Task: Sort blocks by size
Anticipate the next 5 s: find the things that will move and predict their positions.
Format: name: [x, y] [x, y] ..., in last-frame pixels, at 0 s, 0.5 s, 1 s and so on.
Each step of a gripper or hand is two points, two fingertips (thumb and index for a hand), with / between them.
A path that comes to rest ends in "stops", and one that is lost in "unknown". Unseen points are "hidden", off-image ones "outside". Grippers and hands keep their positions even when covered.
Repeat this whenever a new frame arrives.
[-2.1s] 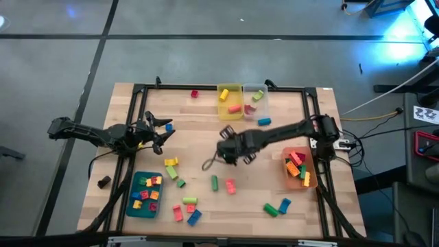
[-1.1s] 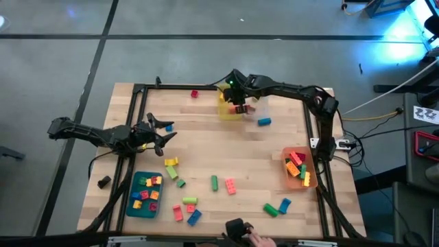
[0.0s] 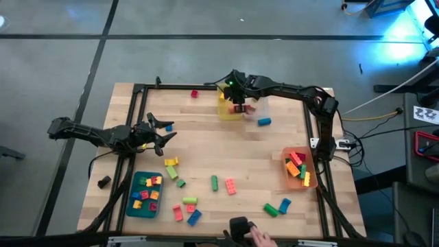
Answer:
human hand: [252, 235]/[252, 227] [253, 235]/[254, 226] [258, 237]/[258, 224] [274, 242]/[275, 231] outside outside outside outside outside outside outside
robot's right gripper: [234, 97]/[234, 90] [235, 94]/[235, 87] [235, 91]/[237, 81] [261, 109]/[262, 99] [271, 126]/[272, 117] [273, 130]/[272, 120] [264, 127]/[264, 118] [265, 132]/[265, 124] [261, 135]/[261, 130] [233, 120]/[233, 114] [225, 104]/[225, 98]

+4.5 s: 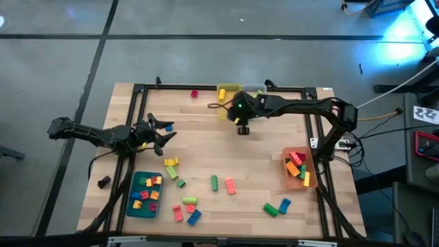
robot's left gripper: [174, 124]/[177, 133] [174, 124]/[177, 132] [172, 117]/[175, 124] [176, 114]/[180, 123] [172, 122]/[177, 129] [169, 122]/[173, 129] [168, 123]/[172, 130] [168, 124]/[171, 132] [167, 126]/[170, 133] [172, 123]/[176, 129] [177, 121]/[181, 128]
robot's right gripper: [233, 120]/[233, 114] [225, 104]/[225, 98] [226, 104]/[226, 97] [227, 103]/[228, 94] [226, 101]/[227, 92] [224, 104]/[224, 94] [242, 117]/[241, 107] [257, 119]/[257, 109] [264, 131]/[265, 122] [255, 146]/[255, 137] [253, 160]/[252, 151]

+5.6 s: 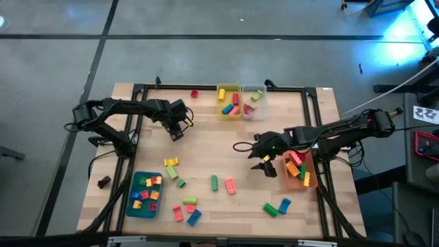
long pink brick: [230, 186] [230, 186] [230, 186] [230, 186] [230, 186] [230, 186] [230, 186] [230, 185] [238, 178] [246, 169] hidden
robot's left gripper: [175, 124]/[177, 130] [183, 126]/[184, 129] [166, 158]/[166, 161] [147, 183]/[148, 189] [155, 179]/[155, 187] [174, 159]/[174, 166] [177, 155]/[175, 162] [178, 149]/[177, 156] [181, 147]/[180, 154] [182, 144]/[181, 151] [184, 143]/[183, 150]
robot's right gripper: [251, 168]/[248, 158] [239, 161]/[242, 155] [239, 175]/[245, 171] [237, 171]/[243, 168] [230, 178]/[237, 174] [227, 184]/[235, 179] [224, 187]/[233, 184] [227, 184]/[236, 181] [242, 173]/[251, 169] [242, 167]/[251, 163] [240, 170]/[248, 166]

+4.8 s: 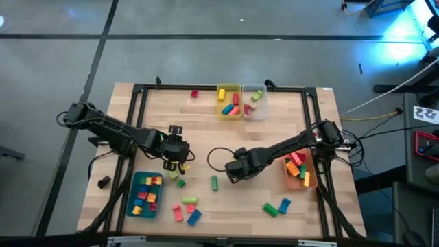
robot's left gripper: [183, 143]/[182, 150] [184, 143]/[183, 150] [187, 144]/[185, 151] [194, 145]/[192, 152] [198, 145]/[196, 153] [201, 145]/[200, 153] [211, 138]/[211, 146] [217, 149]/[216, 157] [223, 167]/[221, 175] [222, 179]/[224, 185] [204, 175]/[210, 177]
robot's right gripper: [240, 172]/[249, 167] [239, 169]/[248, 164] [243, 169]/[252, 165] [245, 170]/[250, 167] [267, 163]/[271, 159] [276, 166]/[280, 161] [296, 169]/[302, 162] [297, 168]/[303, 160] [284, 165]/[288, 156] [279, 163]/[282, 154] [273, 168]/[273, 158]

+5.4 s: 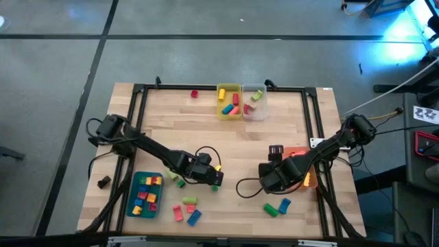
long green brick: [215, 183] hidden hidden hidden hidden hidden hidden [210, 164] [217, 164] stops
robot's left gripper: [211, 177]/[217, 179] [213, 179]/[219, 180] [214, 180]/[219, 182] [220, 180]/[222, 181] [189, 182]/[191, 185] [156, 186]/[159, 189] [185, 177]/[187, 179] [215, 161]/[216, 165] [219, 162]/[219, 166] stops
robot's right gripper: [270, 170]/[270, 160] [270, 170]/[270, 160] [270, 170]/[270, 160] [275, 178]/[274, 168] [273, 189]/[274, 179] [274, 193]/[275, 183] [265, 185]/[266, 175] [227, 188]/[226, 176] [215, 181]/[214, 169] [214, 173]/[214, 161] [213, 175]/[212, 166]

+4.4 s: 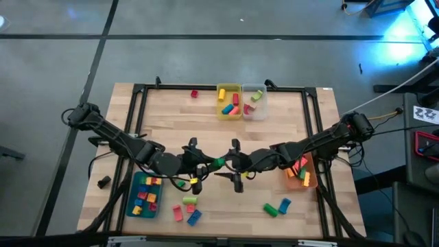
long green brick: [217, 163] [218, 165] [221, 167] [231, 166] hidden hidden hidden hidden hidden hidden hidden
robot's left gripper: [219, 162]/[220, 166] [219, 162]/[220, 167] [219, 165]/[220, 170] [220, 144]/[223, 154] [217, 125]/[221, 133] [214, 108]/[220, 115] [209, 95]/[215, 100] [197, 85]/[204, 89] [189, 89]/[196, 91] [193, 89]/[200, 91] [193, 94]/[199, 96]
robot's right gripper: [214, 173]/[214, 161] [213, 176]/[212, 165] [215, 175]/[214, 169] [246, 166]/[247, 160] [290, 158]/[292, 153] [304, 159]/[305, 154] [298, 166]/[300, 157] stops

